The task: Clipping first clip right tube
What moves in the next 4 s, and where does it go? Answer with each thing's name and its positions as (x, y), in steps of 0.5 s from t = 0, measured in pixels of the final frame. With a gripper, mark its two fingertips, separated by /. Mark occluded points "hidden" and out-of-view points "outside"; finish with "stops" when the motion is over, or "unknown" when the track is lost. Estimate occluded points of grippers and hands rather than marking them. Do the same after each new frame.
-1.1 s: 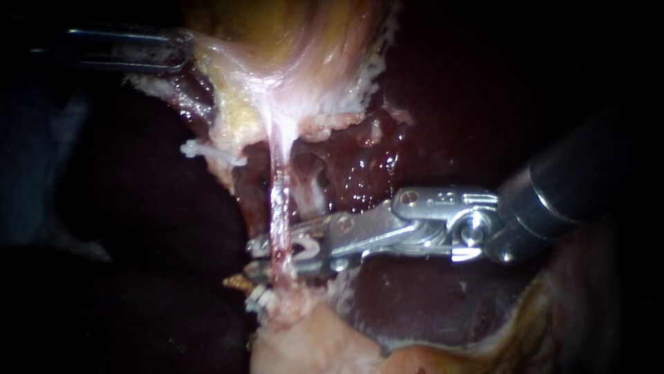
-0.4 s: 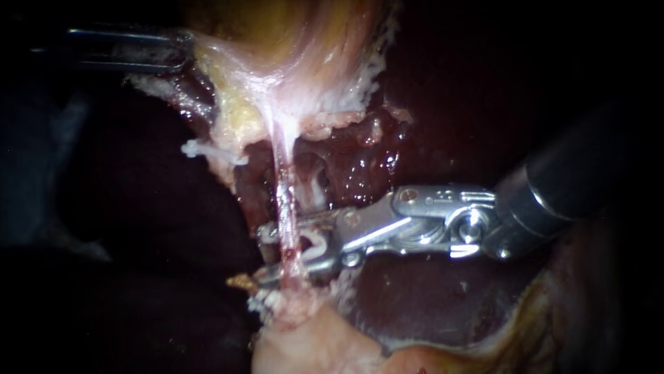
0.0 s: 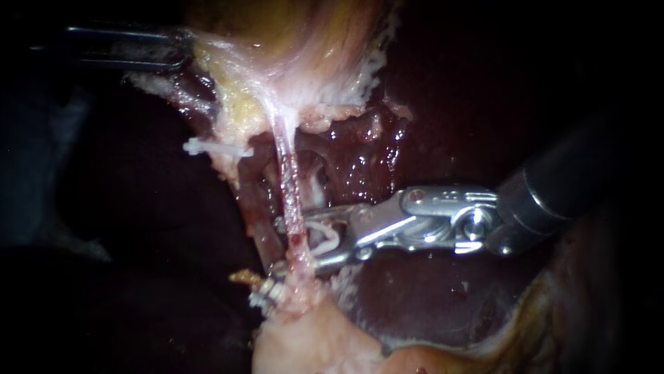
white surgical clip: (310, 241) (343, 235) (351, 242) (322, 244) (293, 246) (279, 256) (269, 269) (264, 282) (258, 295)
thin reddish tissue tube: (292, 199) (289, 196) (289, 196) (289, 196) (289, 196) (284, 198) (277, 199) (273, 206) (269, 212)
right gripper: (275, 223)/(272, 271) (309, 217)/(308, 268) (314, 223)/(315, 276) (288, 226)/(285, 278) (262, 228)/(255, 279) (247, 239)/(240, 291) (234, 252)/(229, 305) (227, 266)/(225, 319) (219, 279)/(220, 332)

